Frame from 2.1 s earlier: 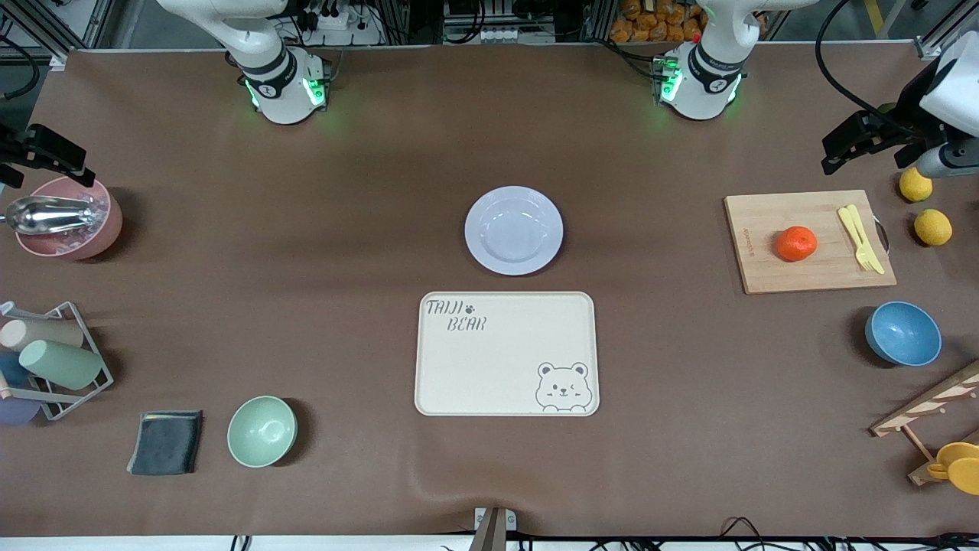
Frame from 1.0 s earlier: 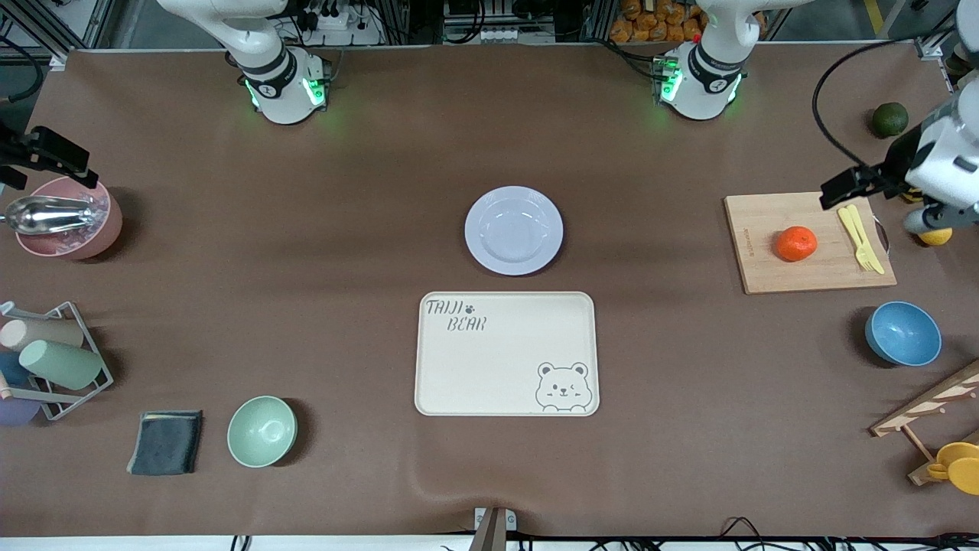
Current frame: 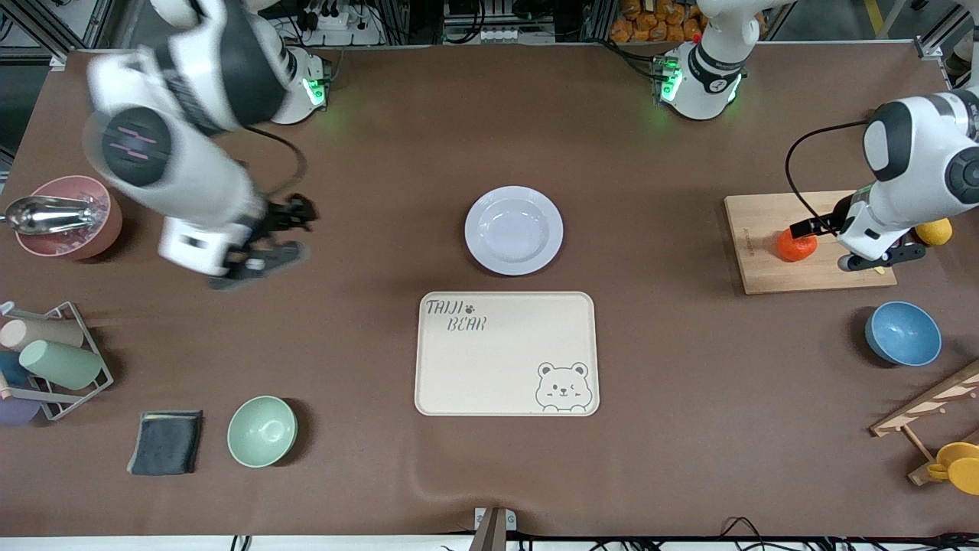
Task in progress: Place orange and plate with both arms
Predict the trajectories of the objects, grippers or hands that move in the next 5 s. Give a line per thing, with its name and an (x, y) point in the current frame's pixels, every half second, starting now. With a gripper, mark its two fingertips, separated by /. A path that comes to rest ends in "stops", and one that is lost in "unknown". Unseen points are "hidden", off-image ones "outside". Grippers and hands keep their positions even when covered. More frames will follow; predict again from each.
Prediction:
orange: (795, 243) (795, 243) (795, 243) (795, 243) (796, 246) (796, 259) (775, 272) (713, 274) hidden hidden hidden
robot's left gripper: (796, 235)/(840, 225) (790, 244)/(831, 236) (779, 246)/(819, 239) (780, 246)/(820, 240) (782, 247)/(811, 243) (785, 261)/(816, 259) (769, 277)/(802, 275) (672, 271)/(704, 266) (584, 254)/(614, 244) (534, 248)/(560, 236) (505, 233)/(531, 222)
robot's right gripper: (255, 249)/(306, 228) (327, 277)/(370, 257) (403, 247)/(438, 231) (415, 239)/(447, 229) (415, 241)/(442, 230) (404, 248)/(430, 235) stops

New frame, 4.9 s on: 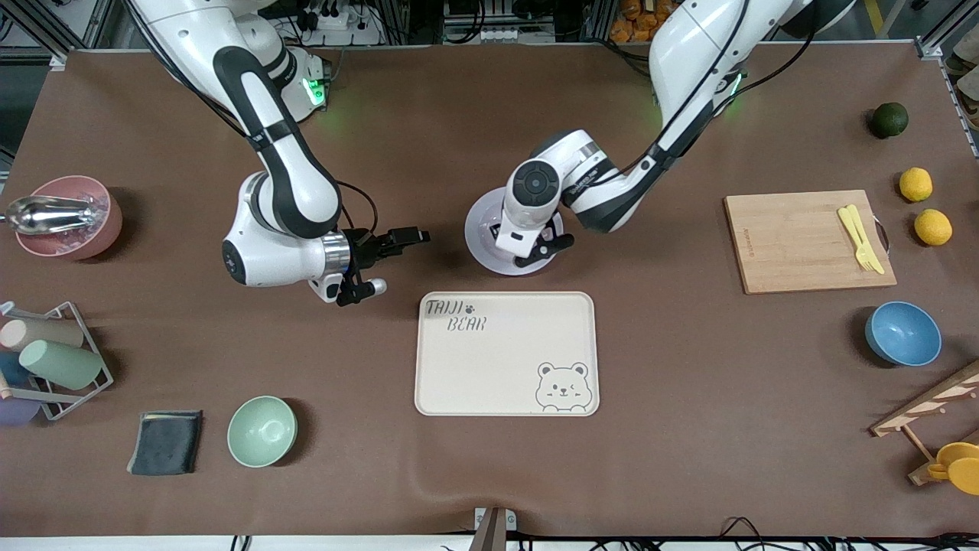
orange: hidden hidden (517, 234) (517, 234) (517, 234) (521, 233) (523, 215) (527, 216) (531, 226) (533, 258) (522, 290)
pale lavender plate: (514, 230) (514, 230) (514, 230) (514, 230) (514, 230) (520, 230) (523, 222) (527, 228) (531, 241) (531, 275) (517, 308)
robot's left gripper: (507, 234)/(533, 223) (500, 243)/(530, 227) (529, 277)/(565, 253) (664, 274)/(710, 250) (745, 253)/(806, 240) (779, 231)/(844, 218) (810, 215)/(875, 202) (851, 205)/(916, 195) (850, 197)/(914, 187) (839, 194)/(904, 186) (841, 191)/(906, 182)
robot's right gripper: (402, 249)/(428, 237) (402, 249)/(428, 237) (411, 242)/(436, 230) (441, 229)/(464, 217) (461, 227)/(481, 215) (489, 216)/(508, 203) (496, 218)/(499, 215) (496, 222)/(498, 220) (506, 226)/(508, 225) (508, 255)/(510, 255) (492, 284)/(494, 284)

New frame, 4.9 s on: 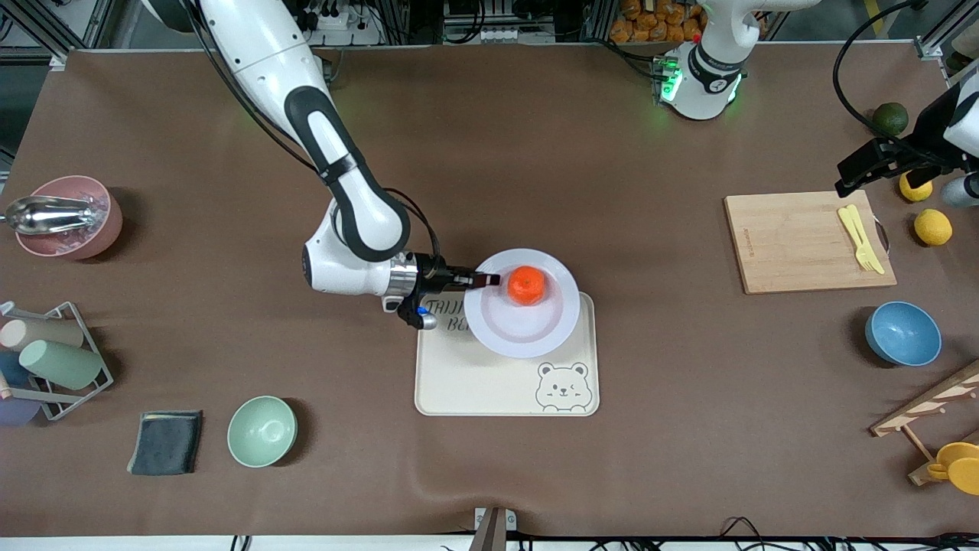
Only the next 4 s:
orange: (526, 285) (503, 312) (498, 324) (491, 333) stops
pale lavender plate: (522, 303) (499, 329) (494, 341) (493, 351) stops
robot's right gripper: (496, 279)/(499, 280) (473, 310)/(475, 311) (470, 317)/(472, 318) (429, 338)/(450, 341) (327, 339)/(362, 326) (186, 305)/(236, 285) (68, 236)/(130, 225) (58, 192)/(120, 192) (59, 185)/(121, 183)

